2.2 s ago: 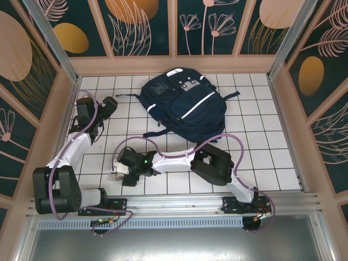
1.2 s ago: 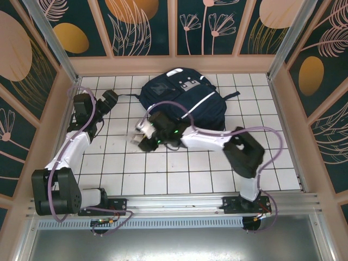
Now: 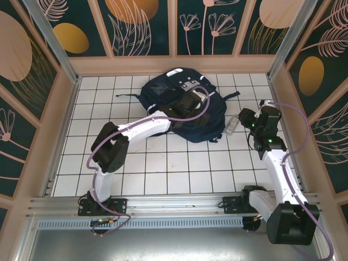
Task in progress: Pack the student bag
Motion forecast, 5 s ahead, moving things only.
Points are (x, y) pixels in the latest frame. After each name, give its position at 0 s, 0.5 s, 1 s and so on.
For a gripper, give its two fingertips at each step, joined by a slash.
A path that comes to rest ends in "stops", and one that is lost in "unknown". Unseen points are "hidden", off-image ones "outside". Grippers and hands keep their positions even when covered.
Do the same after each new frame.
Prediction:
clear plastic case: (232, 125) (232, 125) (232, 125) (231, 125) (230, 124) (229, 124) (229, 124) (228, 123) (217, 111) (203, 104) (197, 103)
robot's left gripper: (189, 108)/(204, 115) (190, 110)/(202, 119) (194, 111)/(195, 111) (191, 108)/(191, 108) (190, 106)/(191, 106) (189, 105)/(189, 105) (187, 104)/(188, 104) (187, 104)/(187, 104) (188, 103)/(189, 103) stops
robot's right gripper: (243, 111)/(248, 114) (240, 118)/(246, 123) (232, 122)/(241, 129) (230, 122)/(238, 127) (235, 113)/(240, 116) (229, 120)/(238, 124) (226, 120)/(235, 124) (230, 120)/(235, 123) (227, 105)/(232, 108) (196, 98)/(201, 102) (195, 95)/(202, 102)

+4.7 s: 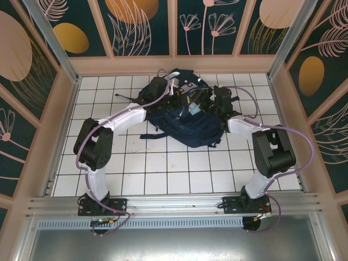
navy backpack: (183, 108) (183, 108) (184, 108) (184, 108) (185, 108) (187, 107) (195, 104) (201, 103) (201, 102) (198, 101) (198, 101)
robot's left gripper: (188, 101)/(189, 101) (189, 100)/(189, 100) (190, 99)/(190, 99) (190, 97)/(197, 93) (161, 102)/(171, 96) (165, 111)/(172, 106) (180, 117)/(184, 115) (184, 121)/(188, 118) (170, 114)/(175, 109) (167, 113)/(173, 108) (167, 115)/(172, 111)
robot's right gripper: (193, 96)/(198, 102) (199, 94)/(206, 100) (191, 96)/(192, 98) (200, 102)/(206, 104) (182, 128)/(189, 131) (178, 125)/(183, 128) (187, 119)/(195, 124) (200, 117)/(204, 121) (213, 120)/(213, 120) (211, 121)/(217, 125) (204, 114)/(210, 118)

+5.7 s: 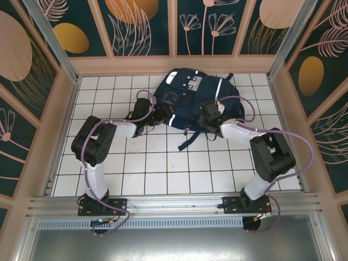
navy backpack: (198, 101) (198, 101) (197, 101) (196, 101) (190, 102) (183, 104) (179, 105) (180, 107) (179, 107) (188, 110) (193, 110)
robot's left gripper: (166, 115)/(171, 111) (164, 114)/(169, 109) (164, 114)/(169, 110) (161, 114)/(166, 109) (147, 101)/(154, 94) (147, 119)/(156, 109) (167, 119)/(170, 115) (173, 121)/(173, 120) (173, 123)/(173, 123) (165, 111)/(165, 111) (155, 112)/(162, 106)
robot's right gripper: (204, 118)/(208, 121) (211, 117)/(217, 120) (207, 122)/(213, 123) (208, 122)/(208, 122) (191, 122)/(191, 122) (179, 122)/(179, 122) (173, 124)/(174, 124) (195, 130)/(195, 130) (209, 123)/(209, 123) (192, 131)/(192, 131) (173, 127)/(174, 127)

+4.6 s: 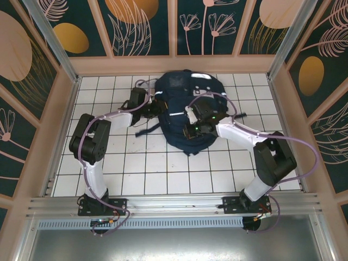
navy backpack: (191, 110) (193, 109) (194, 110) (195, 110) (192, 108) (185, 104) (181, 102) (186, 102) stops
robot's left gripper: (165, 108)/(166, 107) (154, 115)/(161, 108) (166, 114)/(166, 114) (167, 115)/(167, 115) (166, 113)/(166, 113) (150, 97)/(158, 89) (142, 116)/(151, 105) (158, 116)/(158, 115) (161, 114)/(161, 114) (120, 106)/(136, 97) (85, 129)/(104, 120)
robot's right gripper: (187, 132)/(187, 132) (173, 126)/(173, 126) (172, 127)/(172, 127) (191, 132)/(191, 132) (214, 129)/(214, 129) (180, 131)/(180, 131) (164, 121)/(164, 121) (170, 127)/(170, 127) (187, 122)/(188, 122) (213, 111)/(232, 112) (234, 119)/(252, 122)

